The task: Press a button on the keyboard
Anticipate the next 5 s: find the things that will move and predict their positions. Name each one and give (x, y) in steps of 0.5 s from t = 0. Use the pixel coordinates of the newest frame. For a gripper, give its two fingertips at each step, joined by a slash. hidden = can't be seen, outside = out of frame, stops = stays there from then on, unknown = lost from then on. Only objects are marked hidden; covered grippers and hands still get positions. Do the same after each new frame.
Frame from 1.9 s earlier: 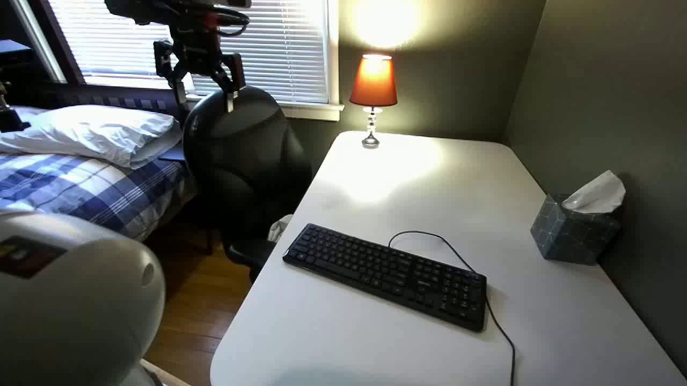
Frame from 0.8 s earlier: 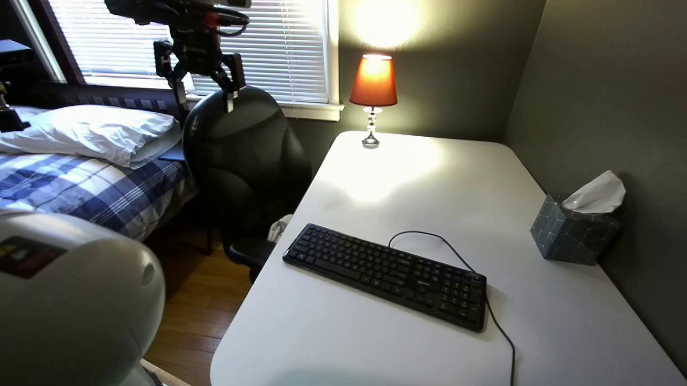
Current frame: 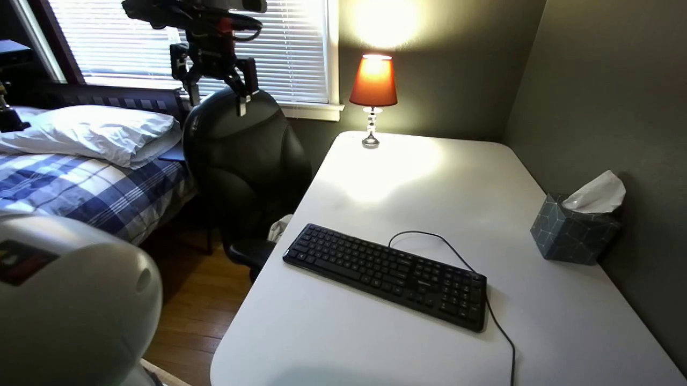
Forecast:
gripper: (242, 115)/(199, 106) (273, 130)/(234, 118) (290, 155)/(258, 138) (310, 182)/(285, 159) (325, 191)/(302, 165) (326, 194)/(304, 168) (338, 216)/(314, 192) (352, 229)/(325, 209) (360, 255)/(336, 232) (357, 265)/(349, 256) (353, 266)/(352, 266)

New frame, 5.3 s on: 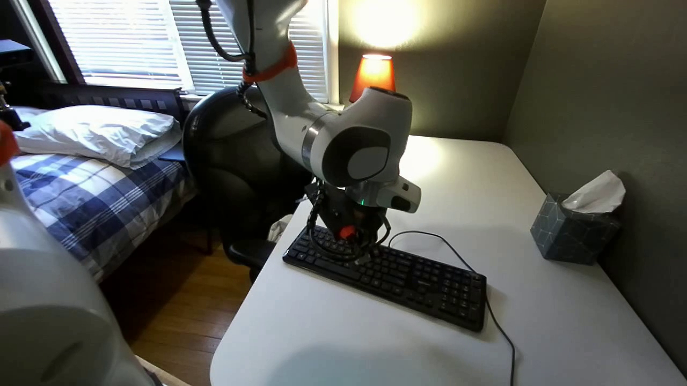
gripper: (355, 268)/(354, 268) (360, 271)/(359, 271) (364, 279)/(363, 279) stops

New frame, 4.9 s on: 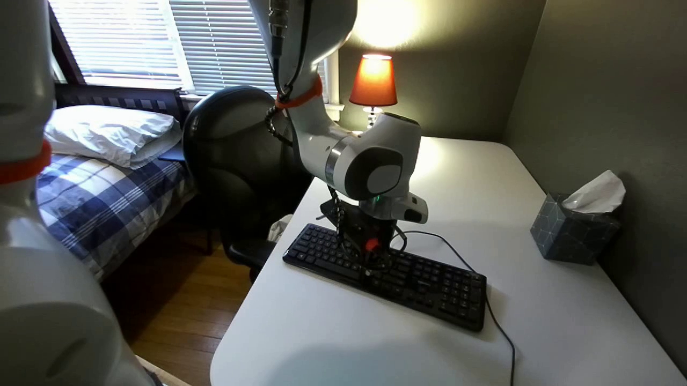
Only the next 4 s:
gripper: (364, 280)/(364, 280) (364, 280)/(364, 279) (364, 276)/(363, 276) (363, 271)/(358, 266) (370, 267)/(351, 250) (369, 265)/(346, 243) (362, 258)/(341, 238) (354, 246)/(334, 225) (351, 240)/(332, 219)

